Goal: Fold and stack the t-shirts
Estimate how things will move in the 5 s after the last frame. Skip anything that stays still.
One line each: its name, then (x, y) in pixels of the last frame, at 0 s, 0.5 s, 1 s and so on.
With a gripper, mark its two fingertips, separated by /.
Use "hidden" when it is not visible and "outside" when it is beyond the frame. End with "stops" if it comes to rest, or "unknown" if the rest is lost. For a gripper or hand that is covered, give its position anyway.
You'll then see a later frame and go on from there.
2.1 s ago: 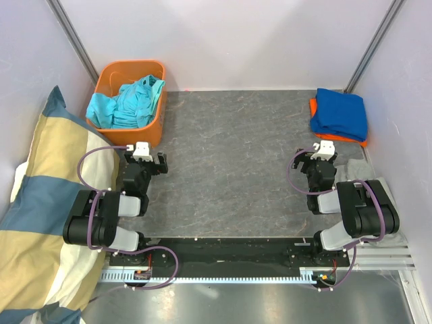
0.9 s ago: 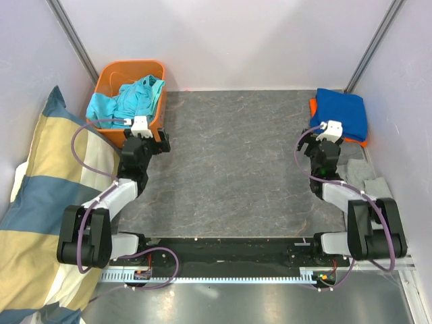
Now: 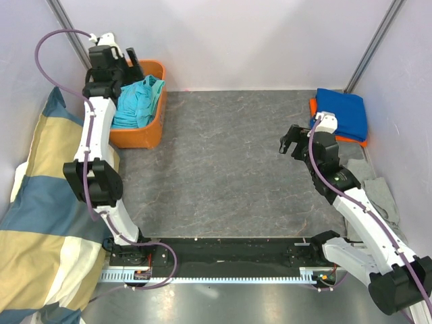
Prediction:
turquoise blue t-shirt: (124, 107) (124, 107) (124, 107) (124, 107) (125, 105) (132, 96) (167, 82) (178, 86) (162, 87) (149, 80) (151, 86)
mint green t-shirt: (147, 101) (147, 101) (147, 101) (147, 101) (147, 101) (150, 101) (165, 96) (182, 105) (183, 109) (175, 105) (174, 107)
robot's left gripper: (123, 76)/(143, 70) (131, 97)/(146, 91) (136, 100)/(149, 93) (132, 103)/(143, 96) (138, 103)/(138, 103) (124, 67)/(124, 67) (163, 30)/(163, 30) (184, 46)/(184, 46) (146, 44)/(146, 44) (134, 37)/(134, 37) (137, 43)/(137, 43)
robot's right gripper: (282, 139)/(305, 143) (283, 150)/(306, 155) (279, 152)/(301, 157) (278, 150)/(300, 154) (277, 148)/(299, 153) (275, 148)/(297, 152) (276, 146)/(298, 150) (278, 146)/(300, 150) (274, 148)/(296, 152) (239, 133)/(258, 134) (187, 114)/(200, 111)

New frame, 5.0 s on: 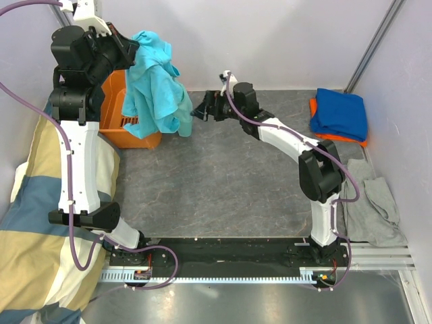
turquoise blue t-shirt: (151, 86) (153, 88) (152, 88) (151, 89) (152, 91) (146, 94) (144, 98) (141, 101) (138, 103) (138, 104) (132, 100)
mint green t-shirt: (174, 107) (174, 109) (175, 109) (174, 109) (176, 109) (182, 96) (195, 95) (209, 101) (251, 110) (282, 124) (275, 133)
robot's left gripper: (137, 42)/(137, 42) (139, 47)/(139, 47) (136, 46)/(136, 46) (137, 48)/(137, 48) (136, 51)/(136, 51) (113, 49)/(113, 49) (124, 60)/(124, 60) (101, 61)/(101, 61) (103, 69)/(103, 69) (107, 73)/(107, 73) (105, 33)/(105, 33)
robot's right gripper: (192, 114)/(207, 112) (173, 112)/(182, 107) (180, 113)/(195, 107) (174, 97)/(189, 89) (175, 100)/(175, 100) (196, 91)/(196, 91) (222, 90)/(222, 90) (237, 91)/(237, 91) (275, 74)/(275, 74) (286, 81)/(286, 81) (280, 90)/(280, 90)

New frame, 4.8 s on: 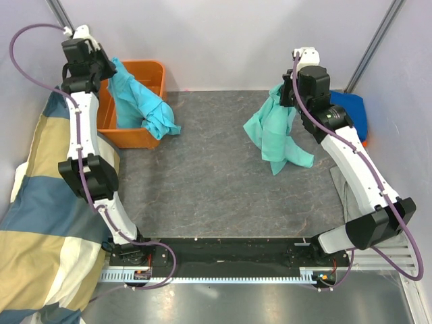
turquoise blue t-shirt: (140, 103) (125, 97) (110, 91) (118, 102) (125, 112) stops
mint green t-shirt: (276, 132) (274, 134) (272, 135) (272, 136) (271, 137) (271, 137) (271, 137) (273, 138) (266, 138) (257, 141) (246, 144)
robot's left gripper: (114, 65)/(114, 65) (66, 15)/(66, 15) (89, 45)/(89, 45) (93, 52)/(122, 49) (167, 113)/(190, 112) (228, 154)/(247, 158) (246, 165)/(264, 170) (264, 160)/(264, 160) (236, 140)/(236, 140) (194, 120)/(194, 120) (171, 111)/(171, 111)
robot's right gripper: (282, 88)/(282, 88) (278, 91)/(278, 91) (276, 94)/(276, 94) (274, 99)/(274, 99) (275, 99)/(275, 99) (275, 101)/(275, 101) (276, 102)/(276, 102) (276, 102)/(276, 102) (286, 98)/(286, 98) (299, 106)/(299, 106) (302, 121)/(302, 121)

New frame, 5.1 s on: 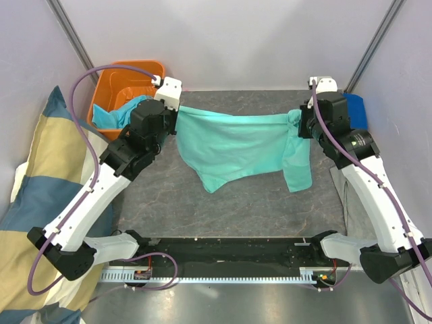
mint green t-shirt: (244, 144) (220, 165) (203, 166) (203, 167) (203, 167) (203, 168) (200, 162) (205, 147) (213, 142) (222, 147) (229, 153)
robot's left gripper: (170, 110)/(170, 110) (176, 115)/(176, 115) (180, 121)/(180, 121) (182, 127)/(182, 127) (182, 129)/(182, 129) (182, 134)/(182, 134) (177, 133)/(177, 133) (150, 104)/(150, 104) (136, 97)/(136, 97) (180, 92)/(180, 93) (181, 108)/(202, 114)
robot's right gripper: (302, 122)/(302, 122) (287, 153)/(308, 153) (274, 151)/(296, 151) (245, 180)/(263, 177) (242, 194)/(255, 191) (248, 196)/(252, 195) (252, 176)/(252, 176) (280, 129)/(280, 129) (300, 131)/(300, 131) (293, 151)/(293, 151) (280, 155)/(280, 155)

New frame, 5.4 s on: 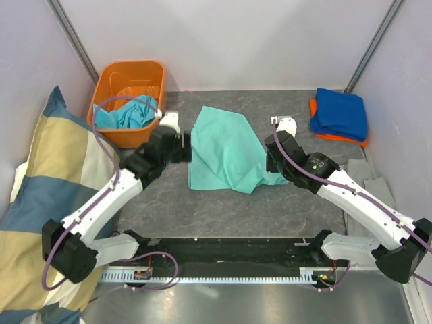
mint green t-shirt: (229, 153) (229, 153) (229, 153) (229, 153) (233, 156) (237, 161) (236, 163) (234, 162) (229, 155) (222, 142) (223, 139)
robot's left gripper: (172, 149)/(191, 150) (183, 185)/(198, 184) (188, 183)/(198, 182) (194, 182)/(194, 182) (193, 182)/(193, 182) (191, 172)/(191, 172) (192, 154)/(192, 154) (192, 155)/(192, 155) (179, 152)/(179, 152) (171, 151)/(171, 151) (171, 151)/(171, 151)
robot's right gripper: (269, 159)/(269, 159) (265, 158)/(265, 158) (265, 158)/(265, 158) (266, 160)/(266, 160) (269, 170)/(292, 171) (275, 185)/(300, 188) (273, 195)/(296, 197) (284, 200)/(284, 200) (283, 167)/(283, 167) (264, 134)/(281, 136) (279, 141)/(301, 144)

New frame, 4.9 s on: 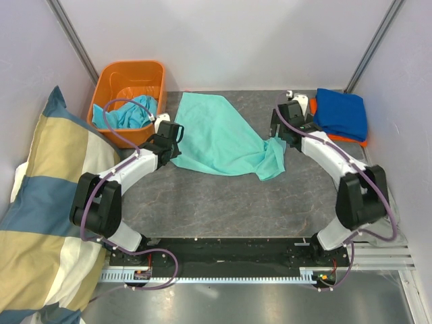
mint green t-shirt: (223, 139) (223, 139) (223, 139) (223, 139) (223, 139) (223, 139) (216, 136) (234, 141) (237, 145) (227, 142) (231, 100)
robot's left gripper: (171, 151)/(171, 151) (172, 151)/(172, 151) (172, 152)/(172, 152) (172, 153)/(172, 153) (172, 153)/(172, 153) (172, 153)/(172, 153) (162, 145)/(162, 145) (146, 109)/(146, 109) (142, 95)/(142, 95) (171, 76)/(171, 76) (156, 55)/(156, 55)
robot's right gripper: (276, 132)/(299, 135) (281, 162)/(303, 164) (278, 166)/(296, 167) (277, 169)/(289, 170) (279, 169)/(286, 169) (282, 167)/(282, 167) (284, 142)/(284, 142) (308, 103)/(308, 103) (326, 96)/(326, 96) (291, 89)/(291, 89) (306, 59)/(306, 59)

